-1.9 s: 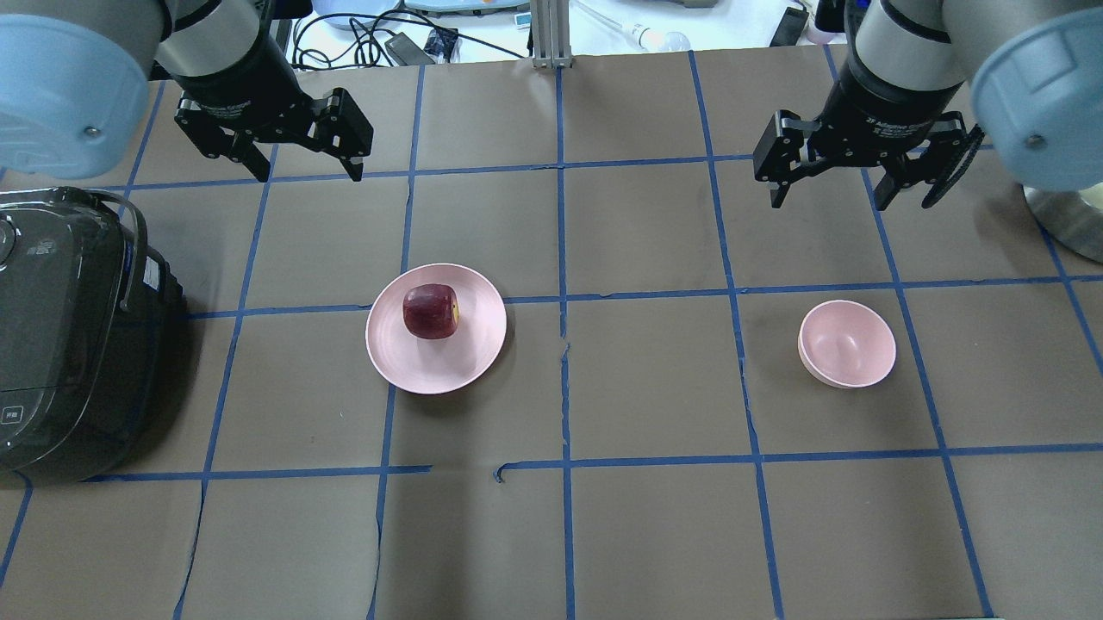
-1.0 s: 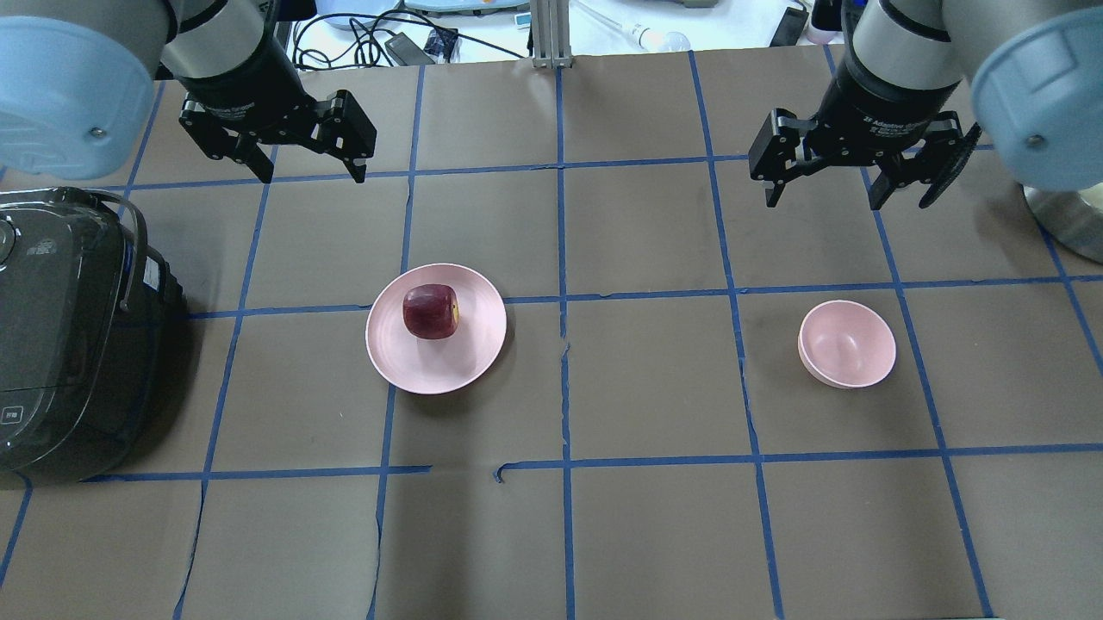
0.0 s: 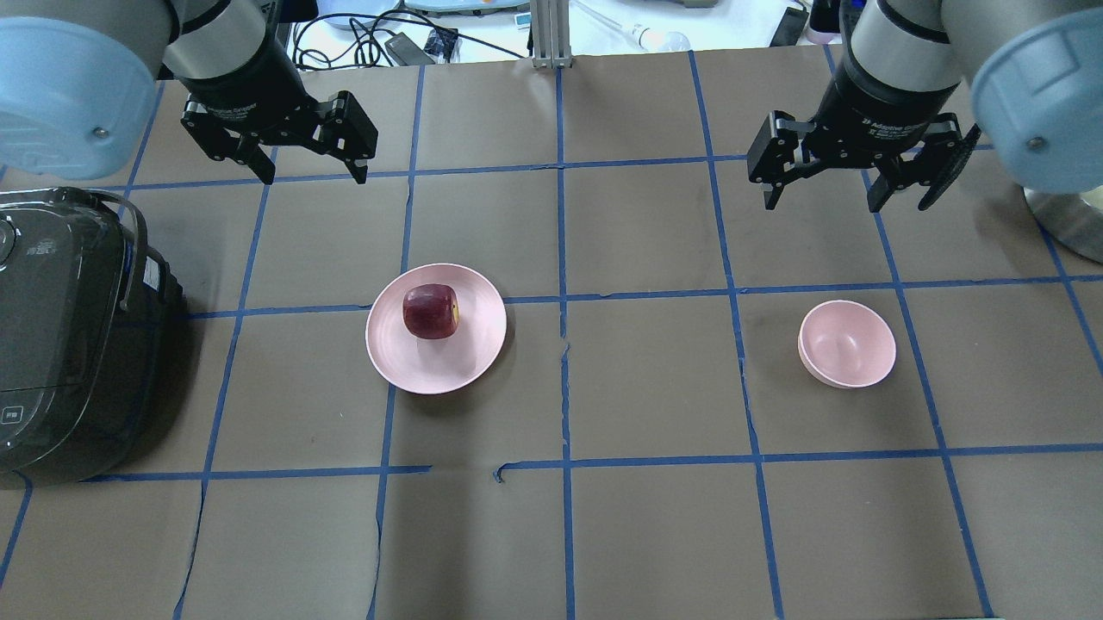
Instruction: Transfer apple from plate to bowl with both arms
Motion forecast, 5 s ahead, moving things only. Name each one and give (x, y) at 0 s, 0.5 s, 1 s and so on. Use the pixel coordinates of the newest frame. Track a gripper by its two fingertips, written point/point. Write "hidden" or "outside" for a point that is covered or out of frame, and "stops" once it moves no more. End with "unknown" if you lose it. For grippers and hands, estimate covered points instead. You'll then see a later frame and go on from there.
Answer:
small pink bowl: (846, 343) (846, 343) (846, 343) (846, 343) (846, 343) (846, 343) (845, 343) (838, 342) (806, 329) (733, 318) (685, 330)
robot's left gripper: (277, 178)/(361, 176) (276, 178)/(360, 176) (276, 178)/(360, 176) (281, 181)/(365, 179) (278, 177)/(362, 174) (306, 221)/(383, 216) (355, 277)/(423, 273) (382, 289)/(446, 284) (395, 296)/(456, 288) (400, 309)/(460, 301) (405, 311)/(450, 306)
robot's right gripper: (772, 201)/(867, 204) (771, 202)/(866, 205) (765, 206)/(859, 209) (789, 206)/(877, 205) (867, 240)/(941, 235) (852, 313)/(914, 304) (850, 339)/(903, 332) (870, 350)/(876, 349) (848, 335)/(851, 335) (748, 330)/(751, 330) (696, 346)/(699, 347)

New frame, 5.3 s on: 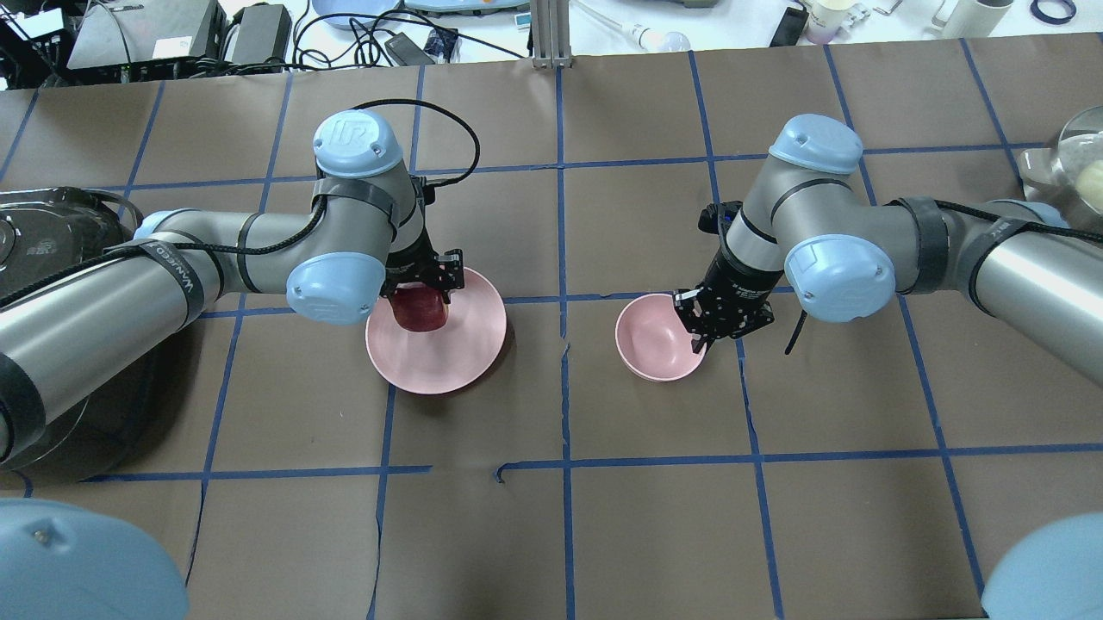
red apple: (419, 305) (425, 269) (455, 255) (530, 265) (635, 290) (678, 317) (685, 330) (684, 338) stops
small pink bowl: (660, 336) (678, 339) stops
robot's left gripper: (400, 302)/(446, 298) (405, 264)/(454, 259) (431, 250)/(481, 246) (498, 259)/(549, 250) (603, 283)/(655, 271) (650, 311)/(701, 298) (652, 318)/(701, 307) (651, 327)/(700, 317) (651, 319)/(717, 305) (579, 271)/(650, 263) (385, 199)/(461, 195)
robot's right gripper: (697, 347)/(700, 347) (703, 346)/(719, 348) (692, 280)/(756, 292) (791, 211)/(867, 218) (868, 197)/(949, 203) (873, 199)/(954, 206) (874, 199)/(955, 206) (874, 199)/(956, 206) (875, 197)/(957, 204) (885, 195)/(971, 200) (826, 186)/(916, 189)

